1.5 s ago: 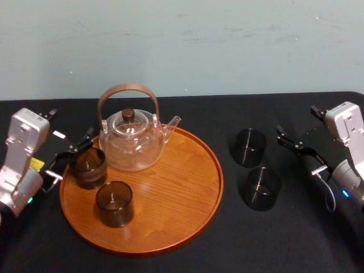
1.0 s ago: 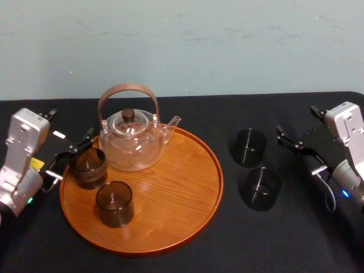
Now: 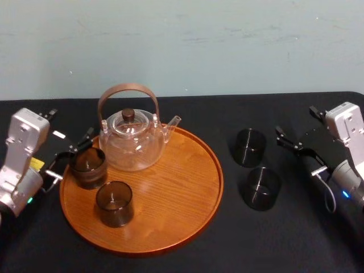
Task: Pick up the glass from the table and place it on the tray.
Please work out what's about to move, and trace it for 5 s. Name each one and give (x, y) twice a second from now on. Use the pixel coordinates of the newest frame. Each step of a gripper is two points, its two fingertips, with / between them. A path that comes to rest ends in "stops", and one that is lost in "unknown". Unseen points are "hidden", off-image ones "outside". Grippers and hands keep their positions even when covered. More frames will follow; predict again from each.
robot's right gripper: (279, 126)/(311, 110) (269, 142)/(300, 121) (259, 170)/(290, 148) (257, 188)/(287, 168) (259, 198)/(288, 179) (255, 203)/(283, 185) (251, 191)/(278, 173) (244, 187)/(270, 169) stops

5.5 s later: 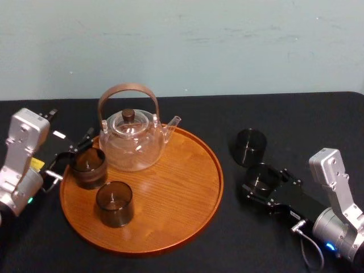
smoky glass cup: (262, 184) (258, 173) (235, 174) (212, 176) (192, 184) (172, 192) (165, 198) (163, 203) stops
robot's right gripper: (245, 185)/(269, 169) (239, 176)/(264, 158) (217, 176)/(241, 155) (191, 182)/(214, 159) (166, 192)/(187, 166) (156, 199)/(176, 172) (149, 205)/(168, 179) (147, 210)/(166, 184) (147, 210)/(166, 184) (147, 211)/(168, 183) (152, 196)/(174, 167)

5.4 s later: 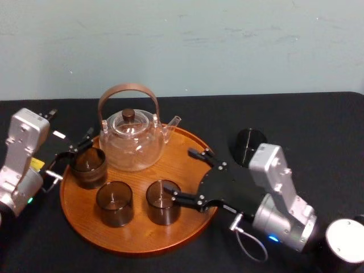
robot's right gripper: (165, 182)/(189, 151) (215, 173)/(242, 148) (264, 171)/(294, 153) (266, 163)/(294, 149) (253, 153)/(280, 139) (249, 150)/(275, 136) (243, 147)/(268, 134) (236, 150)/(260, 137) stops

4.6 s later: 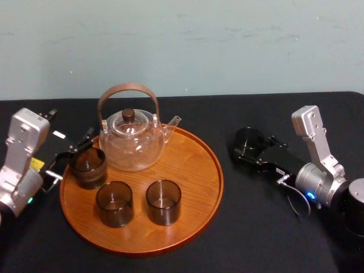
smoky glass cup: (249, 146) (246, 143) (238, 139) (224, 139) (211, 141) (203, 144) (195, 147) (188, 150) (185, 154) stops
robot's right gripper: (237, 149)/(259, 137) (236, 147)/(258, 134) (223, 143)/(245, 126) (206, 147)/(228, 128) (199, 147)/(220, 128) (190, 146)/(210, 127) (182, 151)/(202, 131) (176, 157)/(195, 137) (174, 161)/(192, 142) stops

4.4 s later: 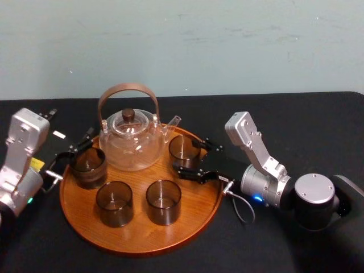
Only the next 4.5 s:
robot's right gripper: (174, 162)/(192, 142) (174, 162)/(193, 142) (174, 161)/(192, 142) (173, 163)/(194, 141) (174, 159)/(196, 137) (182, 139)/(205, 115) (205, 132)/(230, 109) (247, 142)/(274, 122) (269, 147)/(299, 129) (268, 147)/(298, 128)

